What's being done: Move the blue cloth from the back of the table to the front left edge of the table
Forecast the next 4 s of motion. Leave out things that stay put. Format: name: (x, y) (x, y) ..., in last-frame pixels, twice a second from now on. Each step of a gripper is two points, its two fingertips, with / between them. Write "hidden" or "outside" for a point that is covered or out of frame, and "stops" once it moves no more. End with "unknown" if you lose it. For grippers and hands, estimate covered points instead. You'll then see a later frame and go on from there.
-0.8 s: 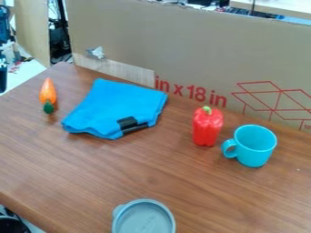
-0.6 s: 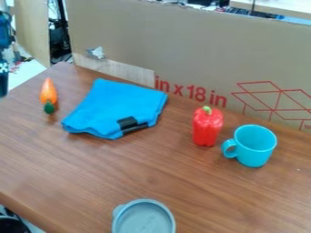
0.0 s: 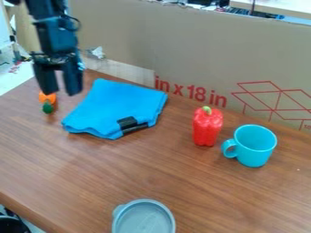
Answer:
blue cloth: (116, 108) (116, 108) (116, 109) (114, 112) (102, 124) (78, 140) (53, 156) (34, 169) (34, 169)
robot gripper: (50, 93)/(74, 94) (75, 94)/(99, 96) (89, 102)/(114, 105) (88, 117)/(112, 121) (75, 124)/(98, 130) (48, 129)/(71, 135) (22, 135)/(44, 141) (0, 133)/(18, 138) (0, 113)/(5, 117)

